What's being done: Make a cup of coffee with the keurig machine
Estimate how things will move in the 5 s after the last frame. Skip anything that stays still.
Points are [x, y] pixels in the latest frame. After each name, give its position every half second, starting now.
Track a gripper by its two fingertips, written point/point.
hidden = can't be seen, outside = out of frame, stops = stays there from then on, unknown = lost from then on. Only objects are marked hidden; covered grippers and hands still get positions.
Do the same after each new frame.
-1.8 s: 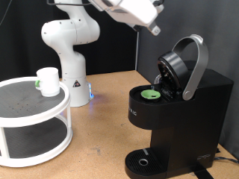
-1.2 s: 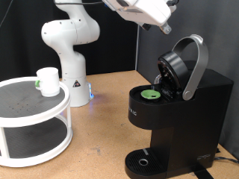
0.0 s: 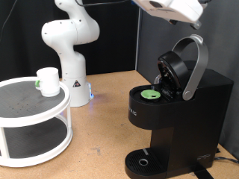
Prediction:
coffee machine lid with silver handle: [182, 68] [182, 68] [182, 68] [182, 68] [182, 68] [180, 68] [172, 70] [165, 77] [162, 84] [161, 87] [160, 89]
white robot gripper: [196, 28]/[174, 23] [201, 30]/[185, 26] [205, 32]/[195, 29] [208, 36]/[203, 34] [207, 39]/[203, 38] [200, 40]/[196, 38] [181, 42]/[177, 41] [158, 58]/[155, 55] [146, 67]/[143, 65] [140, 77]/[137, 75] [137, 80]/[134, 78]

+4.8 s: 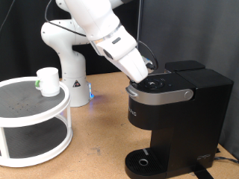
white robot gripper: [136, 84]/[134, 82] [137, 75]/[134, 72] [137, 61]/[134, 59] [131, 55]/[128, 54] [114, 53]/[111, 52] [103, 50]/[100, 48] [95, 43]/[92, 41] [85, 36]/[81, 34] [77, 33]/[73, 32] [68, 32]/[63, 31] [59, 32]/[55, 31]

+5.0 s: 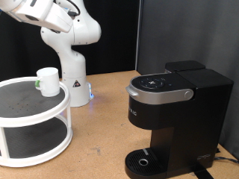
white robot gripper: [59, 32]/[55, 31] [51, 35]/[47, 34] [44, 39]/[39, 38] [37, 43]/[32, 43] [38, 55]/[31, 54] [43, 69]/[28, 65] [47, 76]/[24, 71] [46, 84]/[24, 78] [49, 87]/[27, 81] [51, 85]/[32, 81] [46, 83]/[37, 81]

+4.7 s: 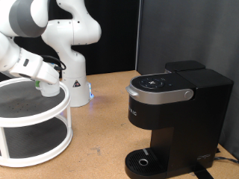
white mug with green-taped handle: [48, 82] [50, 81] [52, 79] [52, 67] [63, 66] [80, 78] [88, 79] [88, 83] [90, 94] [95, 102] [102, 108]
white robot gripper: [50, 84]/[34, 81] [43, 83]/[39, 82] [44, 81]/[40, 79] [45, 67]/[41, 66] [53, 67]/[49, 66] [69, 75]/[66, 73] [75, 78]/[74, 75] [76, 81]/[75, 78] [76, 90]/[78, 85] [82, 97]/[83, 92] [90, 103]/[91, 98]

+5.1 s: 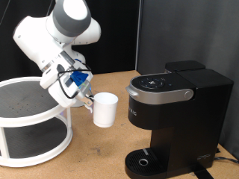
white mug with green-taped handle: [103, 110] [106, 119] [114, 125] [121, 132] [132, 138] [141, 142] [142, 147] [143, 148] [144, 149] stops
white robot gripper: [91, 104]/[93, 100] [94, 113]/[96, 109] [102, 120]/[104, 115] [109, 127]/[112, 122] [121, 133]/[122, 129] [129, 137]/[131, 133] [131, 143]/[133, 139] [125, 142]/[128, 133] [120, 141]/[123, 127] [114, 141]/[119, 122] [108, 130]/[111, 112]

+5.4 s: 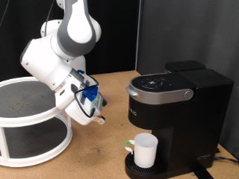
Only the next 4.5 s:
white robot gripper: [103, 122]/[105, 104] [99, 101]/[102, 87] [98, 78]/[102, 65] [99, 61]/[104, 49] [112, 53]/[111, 45] [127, 50]/[119, 43] [137, 45]/[125, 39] [150, 40]/[135, 35] [162, 46]/[143, 40] [163, 61]/[144, 54]

